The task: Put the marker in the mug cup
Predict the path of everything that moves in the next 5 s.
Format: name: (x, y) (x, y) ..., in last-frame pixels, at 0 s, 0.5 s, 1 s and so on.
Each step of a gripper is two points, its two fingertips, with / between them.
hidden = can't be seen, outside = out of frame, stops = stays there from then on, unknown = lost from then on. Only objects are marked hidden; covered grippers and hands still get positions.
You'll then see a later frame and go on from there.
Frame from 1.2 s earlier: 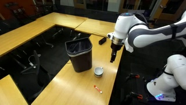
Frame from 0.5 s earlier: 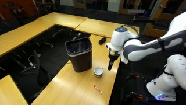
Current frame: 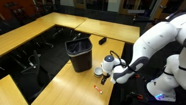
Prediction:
red and white marker: (98, 89) (98, 89) (98, 89) (98, 89) (98, 89) hidden (94, 71) (96, 69) (99, 67) (98, 69) (99, 71)
gripper: (107, 76)/(103, 83) (103, 82)/(98, 89) (99, 85)/(95, 90) (98, 87)/(95, 91) (97, 88)/(96, 89) (93, 78)/(92, 79) (93, 68)/(92, 69) (96, 66)/(95, 67) (100, 64)/(99, 65) (98, 67)/(97, 67) (97, 69)/(93, 70)

